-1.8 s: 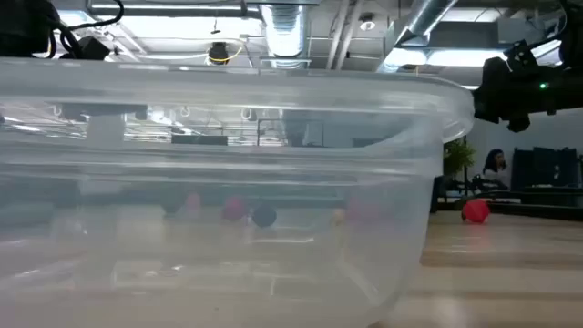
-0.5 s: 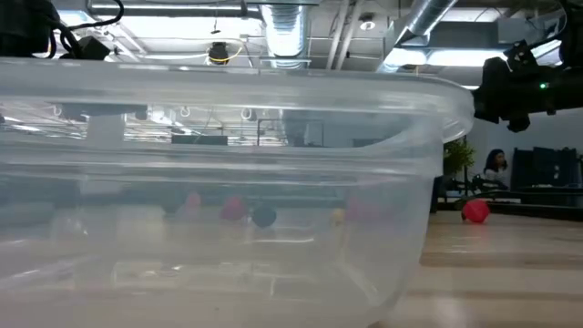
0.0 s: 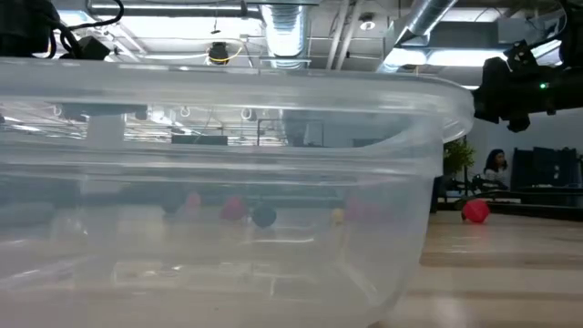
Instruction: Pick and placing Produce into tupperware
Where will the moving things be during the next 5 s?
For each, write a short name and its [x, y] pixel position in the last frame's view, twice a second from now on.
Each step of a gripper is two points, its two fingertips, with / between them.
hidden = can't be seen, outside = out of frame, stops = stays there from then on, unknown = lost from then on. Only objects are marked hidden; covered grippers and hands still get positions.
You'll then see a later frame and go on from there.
robot's left gripper: [144, 108]/[145, 108] [144, 108]/[145, 108] [144, 108]/[145, 108] [144, 108]/[145, 107] [144, 107]/[145, 107] [146, 107]/[149, 106] [148, 108]/[156, 101] stops
robot's right gripper: [447, 106]/[451, 110] [447, 106]/[451, 110] [447, 105]/[451, 109] [447, 103]/[450, 111] [447, 104]/[451, 112] [447, 102]/[451, 112] [462, 9]/[459, 28] [474, 51]/[478, 67] [470, 66]/[479, 84] [458, 81]/[472, 104] [452, 123]/[469, 136]

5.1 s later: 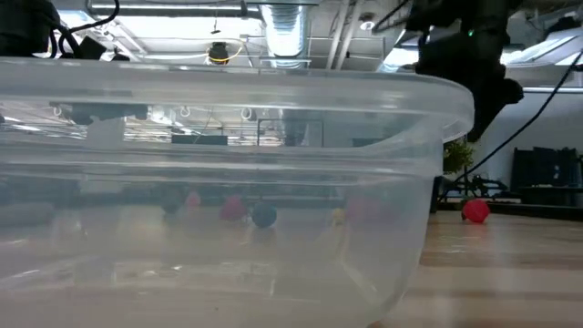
red strawberry with dark leaves: [475, 210] [475, 210] [475, 210] [474, 211] [474, 211] [473, 211] [452, 196] [380, 105] hidden hidden hidden
robot's left gripper: [147, 109]/[156, 103] [147, 109]/[156, 103] [147, 109]/[156, 103] [147, 109]/[156, 103] [147, 109]/[156, 103] [147, 109]/[156, 103] [147, 109]/[156, 103] [147, 109]/[156, 103] [146, 109]/[155, 104] [149, 109]/[157, 102] [160, 108]/[164, 98]
robot's right gripper: [456, 135]/[474, 145] [465, 179]/[481, 177] [466, 198]/[485, 197] [468, 214]/[489, 214] [462, 222]/[484, 223] [464, 222]/[478, 223] [449, 209]/[463, 212] [363, 113]/[374, 125] outside outside outside

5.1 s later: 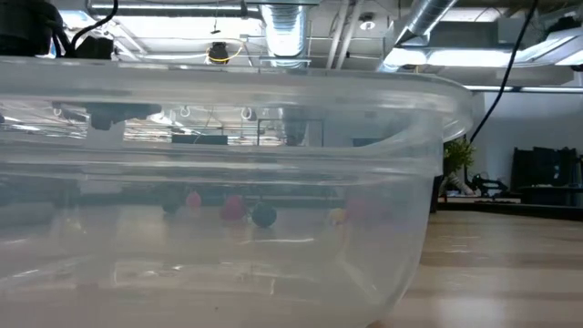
robot's right gripper: outside outside [207, 28]/[257, 125] [199, 106]/[221, 138] [188, 106]/[211, 135] [184, 107]/[209, 136] [179, 127]/[199, 148] [215, 126]/[227, 139] [291, 171]/[299, 182] [342, 134]/[348, 141] [378, 173]/[381, 174]

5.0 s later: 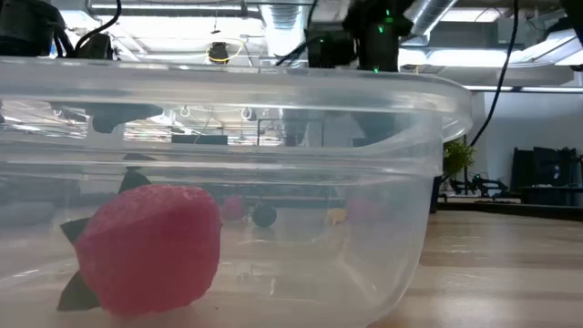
red strawberry with light green leaves: [374, 209] [374, 209] [374, 209] [374, 209] [374, 209] [374, 209] [374, 207] [372, 200] [370, 193] [363, 160] hidden
robot's right gripper: [378, 173]/[381, 174] [389, 196]/[394, 197] [382, 200]/[388, 200] [386, 201]/[393, 200] [384, 201]/[391, 200] [403, 225]/[408, 221] [403, 226]/[407, 223] [403, 227]/[408, 224] [405, 224]/[410, 222] [376, 150]/[380, 154] outside

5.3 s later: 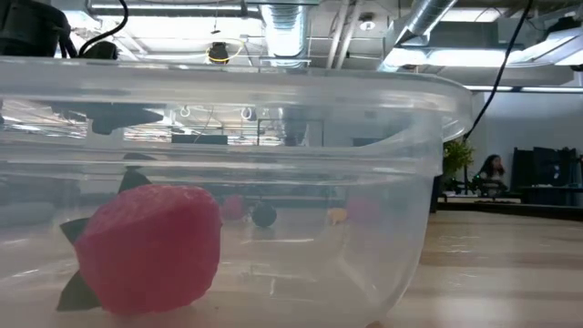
red strawberry with dark leaves: [144, 248] [144, 248] [144, 248] [297, 241] [296, 241] [294, 242] [279, 242] [267, 241] stops
red strawberry with light green leaves: hidden hidden [304, 108] [326, 166] [323, 160] [347, 177] [361, 215] [345, 233] stops
clear plastic container: [214, 193] [214, 193] [214, 193] [264, 202] stops
robot's left gripper: [162, 118]/[165, 106] [163, 129]/[166, 117] [162, 141]/[166, 130] [162, 142]/[166, 131] [162, 142]/[166, 131] [162, 142]/[166, 131] [162, 142]/[166, 131] [161, 147]/[165, 136] stops
robot's right gripper: outside outside [276, 108]/[300, 146] [307, 187]/[329, 213] [289, 149]/[319, 201] [289, 127]/[320, 191] [282, 48]/[309, 115] [341, 33]/[349, 51] [367, 90]/[369, 95] [386, 151]/[381, 154] [376, 153]/[367, 159]

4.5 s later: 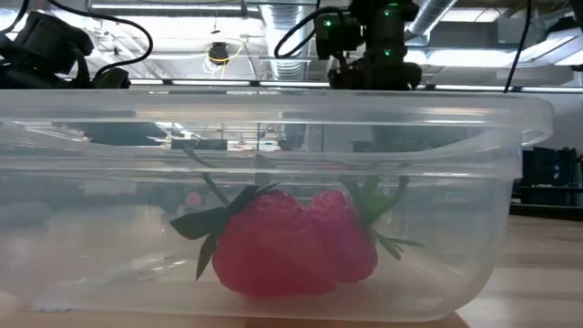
robot's right gripper: [386, 151]/[381, 154] [376, 153]/[367, 159] [367, 164]/[354, 168] [380, 209]/[364, 209] [369, 217]/[358, 215] [373, 216]/[366, 214] [381, 216]/[374, 215] [390, 215]/[382, 214] [405, 233]/[396, 230] [403, 231]/[396, 228] [377, 210]/[373, 208]

